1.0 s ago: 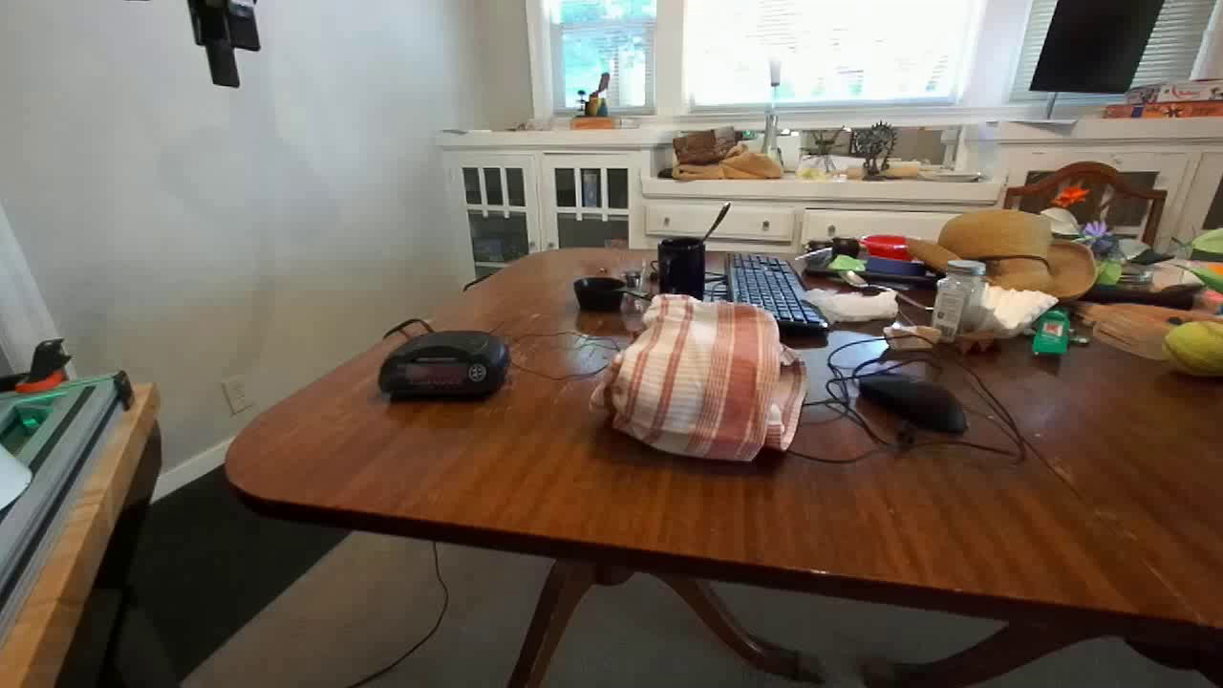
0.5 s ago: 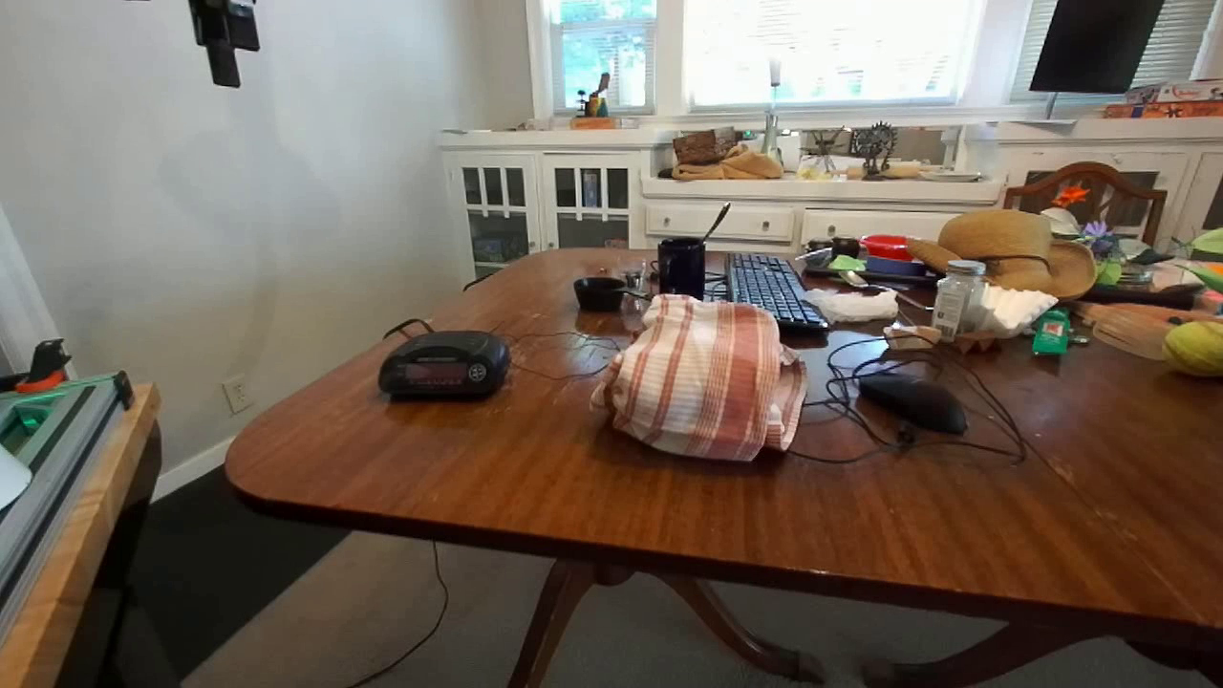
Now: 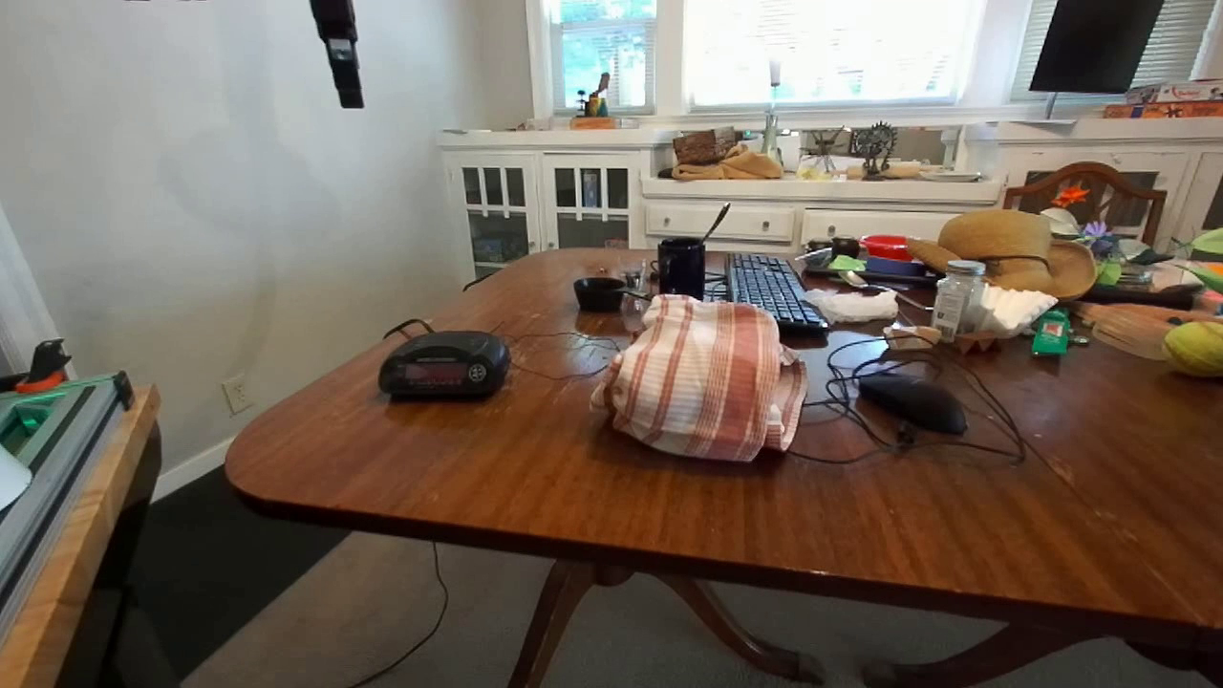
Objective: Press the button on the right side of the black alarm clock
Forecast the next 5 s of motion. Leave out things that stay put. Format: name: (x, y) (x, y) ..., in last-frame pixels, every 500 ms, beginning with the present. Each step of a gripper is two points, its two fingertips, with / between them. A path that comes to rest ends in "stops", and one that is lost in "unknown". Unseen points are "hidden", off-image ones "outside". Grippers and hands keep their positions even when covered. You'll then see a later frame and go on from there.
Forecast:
gripper: (352, 89)/(355, 107) (445, 142)/(446, 143) (445, 209)/(445, 209) (444, 256)/(444, 256) (438, 283)/(439, 283) (456, 305)/(456, 305) (474, 329)/(474, 328) (476, 342)/(476, 342) (477, 342)/(477, 342) (477, 342)/(477, 342) (491, 306)/(492, 305)

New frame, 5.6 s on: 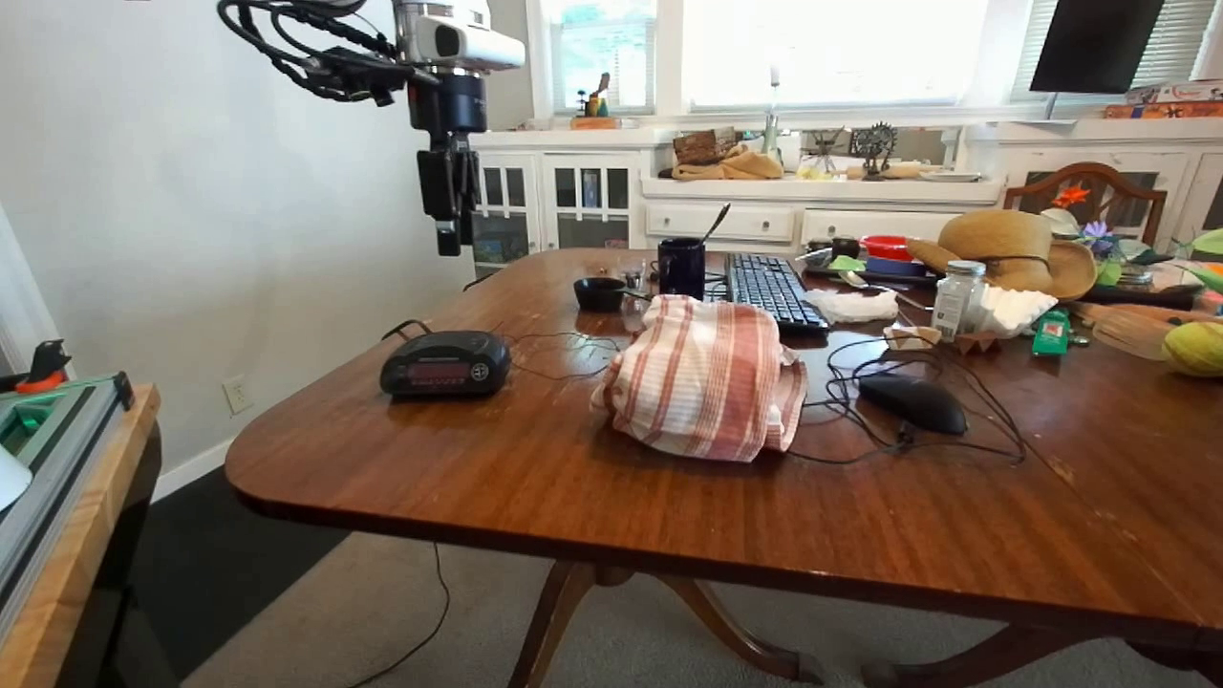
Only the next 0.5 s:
gripper: (450, 254)/(463, 245) (416, 207)/(428, 202)

